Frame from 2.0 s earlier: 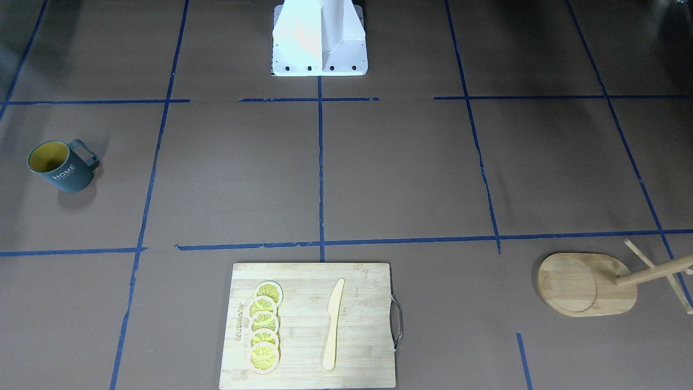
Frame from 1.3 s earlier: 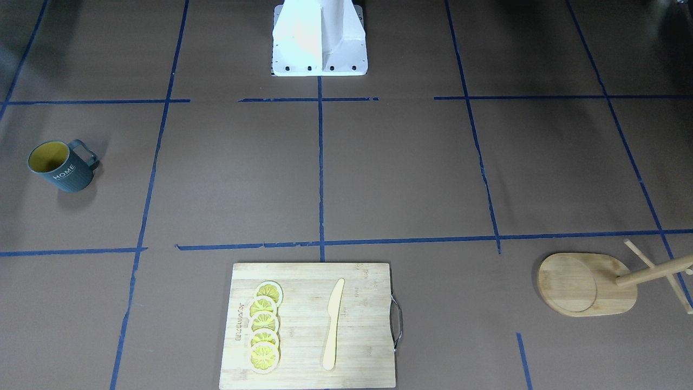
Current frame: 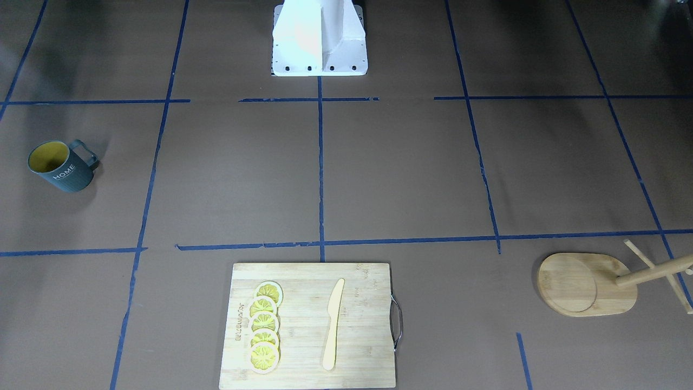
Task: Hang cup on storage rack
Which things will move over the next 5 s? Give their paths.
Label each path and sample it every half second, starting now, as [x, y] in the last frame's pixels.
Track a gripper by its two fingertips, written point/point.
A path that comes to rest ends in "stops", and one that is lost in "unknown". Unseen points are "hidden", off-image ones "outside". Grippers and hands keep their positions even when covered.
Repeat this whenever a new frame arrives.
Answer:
blue mug with yellow interior: [63, 166] [63, 166] [63, 166] [63, 166] [63, 166] [61, 164] [58, 160] [72, 155] [167, 149] [262, 142] [293, 151]
robot's right gripper: outside outside [33, 156]/outside [45, 159]/[5, 160] [58, 164]/[19, 165] [57, 166]/[35, 167] [37, 164]/[35, 164] [38, 152]/[36, 153] [104, 135]/[102, 135] [241, 134]/[239, 134] [302, 159]/[300, 159]

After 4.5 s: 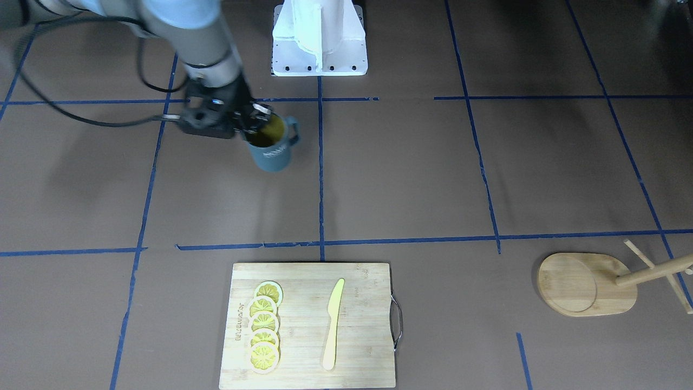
blue mug with yellow interior: [271, 142] [296, 152] [321, 162] [334, 169] stops
robot's left gripper: outside outside outside outside outside outside outside/[667, 135] [605, 157]/[565, 135] [484, 147]/[452, 118] [413, 165]/[389, 132] [379, 163]/[358, 132]
robot's right gripper: [251, 136]/[249, 136] [303, 160]/[302, 160] [313, 161]/[311, 161] [317, 159]/[314, 158] [336, 159]/[305, 154] [339, 158]/[300, 153] [294, 157]/[253, 153] [181, 168]/[136, 169] [63, 185]/[13, 190] outside outside

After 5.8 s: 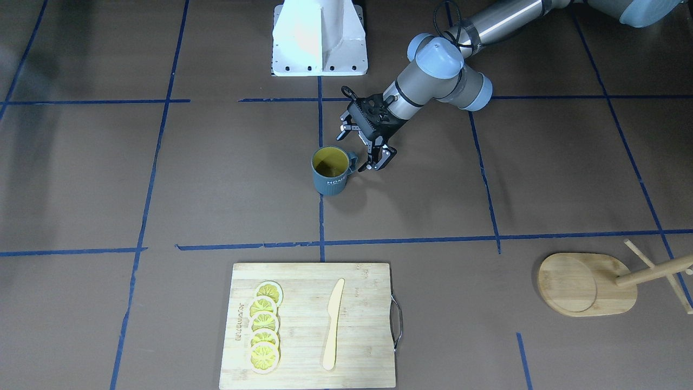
blue mug with yellow interior: [332, 171] [332, 171] [332, 171] [333, 172] [334, 173] [334, 175] [346, 184] [374, 202] [420, 220] [478, 231] [536, 243]
robot's left gripper: [359, 169]/[340, 141] [358, 171]/[343, 149] [355, 169]/[343, 152] [356, 172]/[343, 154] [355, 172]/[342, 155] [351, 170]/[346, 163] [358, 176]/[352, 169] [381, 186]/[373, 180] [411, 198]/[405, 195] [446, 204]/[443, 203] [502, 217]/[505, 217]

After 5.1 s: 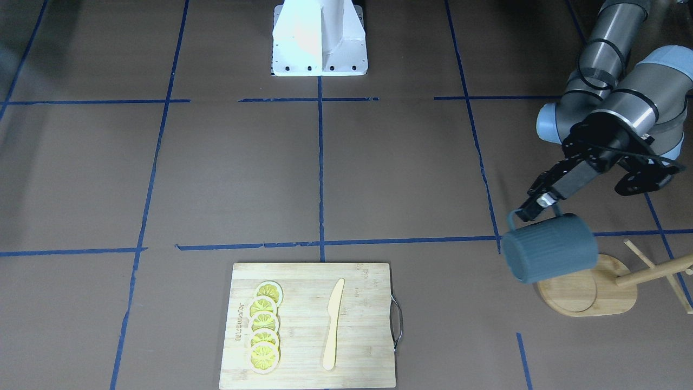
blue mug with yellow interior: [549, 246] [582, 254] [615, 263] [643, 271] [666, 280] [673, 271] [675, 267] [675, 281] [673, 279] [672, 281] [673, 285]
robot's left gripper: [517, 218]/[522, 217] [580, 215]/[591, 212] [593, 228]/[605, 226] [616, 247]/[629, 245] [646, 255]/[660, 253] [655, 243]/[669, 242] [657, 233]/[670, 231] [646, 232]/[679, 229] [635, 227]/outside [645, 190]/outside outside

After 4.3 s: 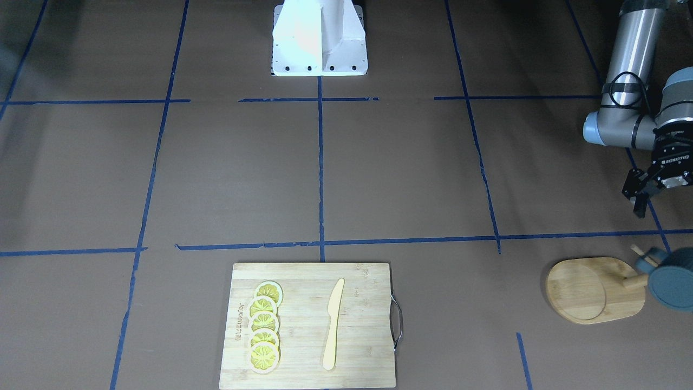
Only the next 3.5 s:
robot's left gripper: [639, 217]/outside [663, 164]/outside outside outside outside outside outside outside

